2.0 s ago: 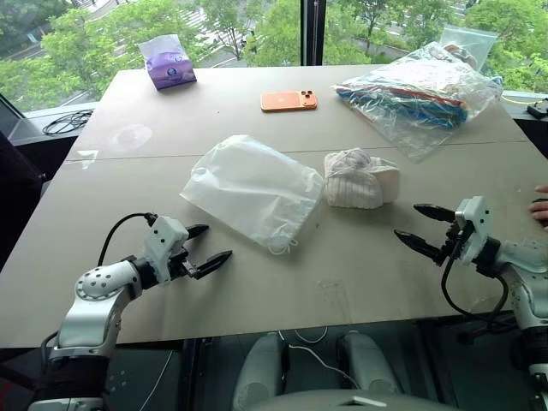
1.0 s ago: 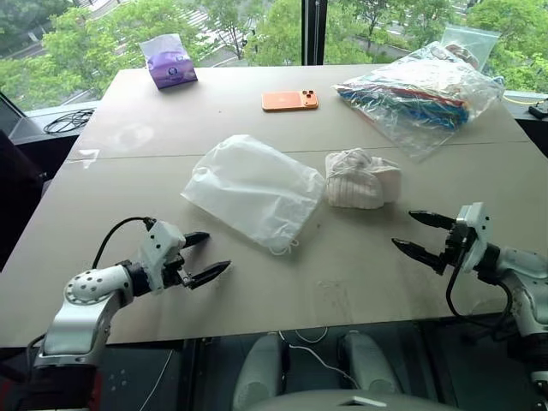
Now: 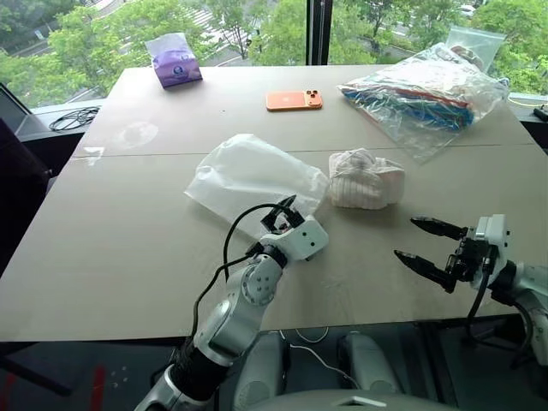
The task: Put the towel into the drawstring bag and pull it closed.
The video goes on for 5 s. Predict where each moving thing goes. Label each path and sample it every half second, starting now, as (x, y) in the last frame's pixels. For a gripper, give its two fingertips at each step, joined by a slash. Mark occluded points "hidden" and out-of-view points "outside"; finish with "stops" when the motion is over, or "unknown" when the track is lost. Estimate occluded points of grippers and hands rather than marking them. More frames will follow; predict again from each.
white drawstring bag: (255, 190) (255, 190) (255, 185) (250, 179) (239, 170) (234, 156) (240, 145) (237, 145) (238, 147) (240, 146) (253, 150)
beige folded towel: (362, 180) (362, 180) (362, 180) (362, 180) (362, 180) (362, 180) (361, 178) (361, 176) (350, 183) (321, 201) (294, 187)
left gripper: (296, 195)/(315, 228) (284, 197)/(301, 226) (287, 207)/(291, 215) (282, 207)/(285, 210) (261, 187)/(264, 189) (246, 157)/(248, 159) (245, 138)/(247, 140) (240, 136)/(243, 138) (241, 139)/(243, 140) (246, 140)/(248, 142) (262, 153)/(265, 155)
right gripper: (410, 219)/(394, 251) (410, 218)/(395, 249) (410, 218)/(395, 249) (409, 215)/(393, 246) (404, 203)/(387, 232) (395, 181)/(369, 204) (375, 157)/(354, 178) (357, 167)/(348, 178) (343, 179)/(340, 184) (317, 194)/(313, 198) (289, 181)/(287, 183)

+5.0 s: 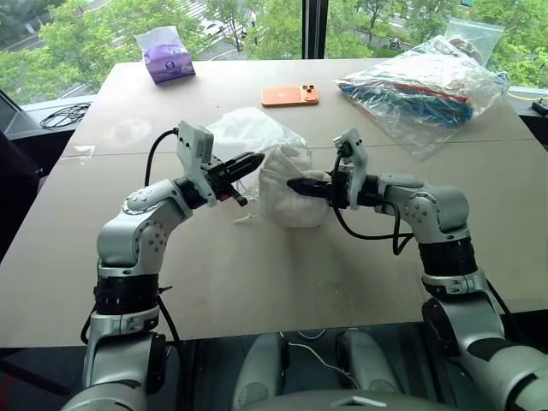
white drawstring bag: (253, 150) (237, 126) (246, 145) (247, 161) (246, 163) (244, 164) (238, 167) (239, 149) (258, 168) (272, 173) (273, 170)
beige folded towel: (294, 187) (300, 172) (307, 172) (307, 186) (301, 185) (298, 176) (287, 176) (285, 163) (283, 179) stops
left gripper: (262, 153)/(265, 155) (275, 173)/(277, 174) (285, 182)/(288, 184) (288, 181)/(290, 183) (286, 180)/(289, 182) (287, 189)/(289, 191) (295, 178)/(297, 180) (302, 189)/(304, 192) (302, 187)/(304, 190) (288, 169)/(290, 171) (291, 169)/(294, 171)
right gripper: (289, 181)/(287, 183) (292, 149)/(290, 153) (299, 143)/(299, 152) (307, 164)/(303, 167) (321, 205)/(307, 239) (320, 184)/(309, 197) (300, 183)/(292, 194) (288, 163)/(282, 171) (290, 173)/(284, 182) (305, 186)/(290, 197) (297, 175)/(287, 184)

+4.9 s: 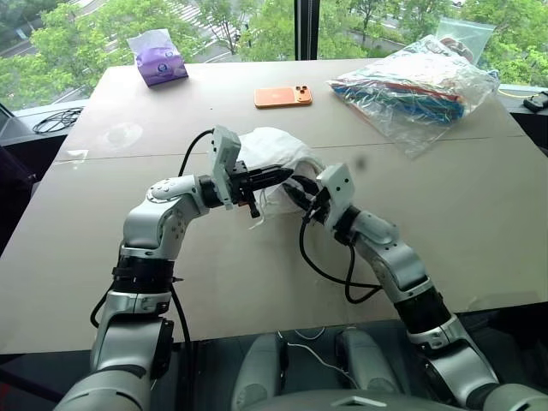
white drawstring bag: (273, 170) (271, 169) (270, 168) (273, 168) (276, 158) (283, 154) (291, 154) (290, 153) (289, 140) (280, 134) (282, 117)
beige folded towel: (284, 180) (285, 179) (285, 179) (290, 178) (286, 166) (295, 167) (302, 166) (302, 165) (294, 147) (282, 137) (284, 123)
left gripper: (291, 170)/(294, 171) (292, 168)/(294, 170) (293, 167)/(295, 168) (292, 164)/(295, 166) (284, 162)/(287, 164) (262, 134)/(282, 149) (254, 182)/(268, 197) (259, 181)/(265, 187) (207, 148)/(209, 149) (143, 128)/(145, 129) (104, 72)/(106, 73)
right gripper: (291, 176)/(282, 183) (322, 174)/(309, 185) (354, 173)/(337, 188) (353, 157)/(336, 168) (385, 134)/(382, 134) (384, 153)/(380, 155) (383, 152)/(380, 153) (384, 152)/(381, 154) (422, 143)/(419, 144) (457, 137)/(453, 138) (493, 90)/(487, 91)

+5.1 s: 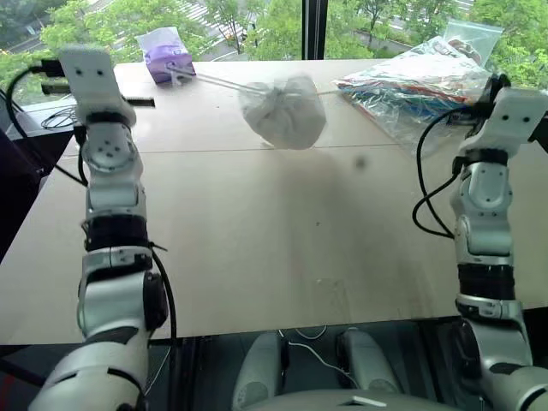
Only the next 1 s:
white drawstring bag: (284, 111) (284, 140) (283, 188)
beige folded towel: (286, 118) (286, 146) hidden
left gripper: (97, 53)/(99, 54) (130, 39)/(134, 40) (218, 205)/(238, 232)
right gripper: (503, 74)/(496, 75) (488, 55)/(482, 57) (390, 220)/(375, 240)

